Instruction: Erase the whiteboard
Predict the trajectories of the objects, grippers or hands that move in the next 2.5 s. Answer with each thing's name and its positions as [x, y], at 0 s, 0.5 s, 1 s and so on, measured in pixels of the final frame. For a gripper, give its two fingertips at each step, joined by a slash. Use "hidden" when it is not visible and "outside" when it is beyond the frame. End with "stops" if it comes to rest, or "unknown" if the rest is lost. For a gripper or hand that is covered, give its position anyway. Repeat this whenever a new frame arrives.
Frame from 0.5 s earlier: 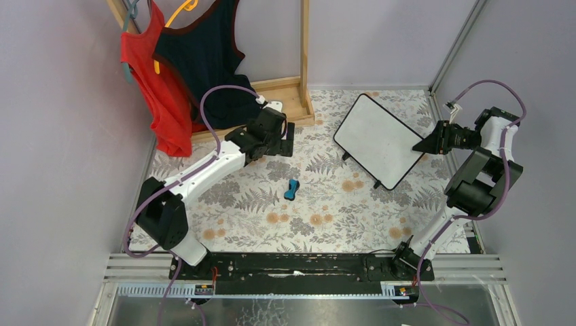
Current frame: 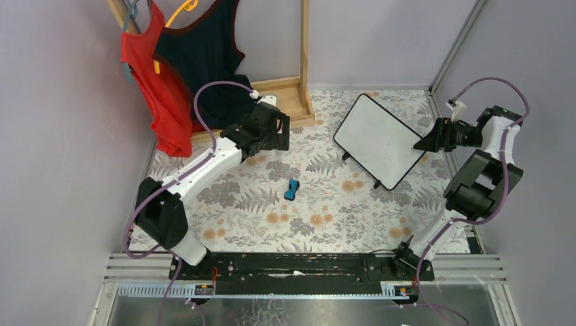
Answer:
robot's left gripper: [259, 140]/[285, 142] [246, 131]/[273, 131] [223, 125]/[251, 121] [212, 125]/[238, 119] [213, 129]/[237, 124] [214, 144]/[238, 141]
robot's right gripper: [413, 147]/[421, 146] [435, 119]/[452, 119] [450, 124]/[477, 130] [443, 151]/[473, 161] [435, 165]/[464, 173] [430, 172]/[458, 180]

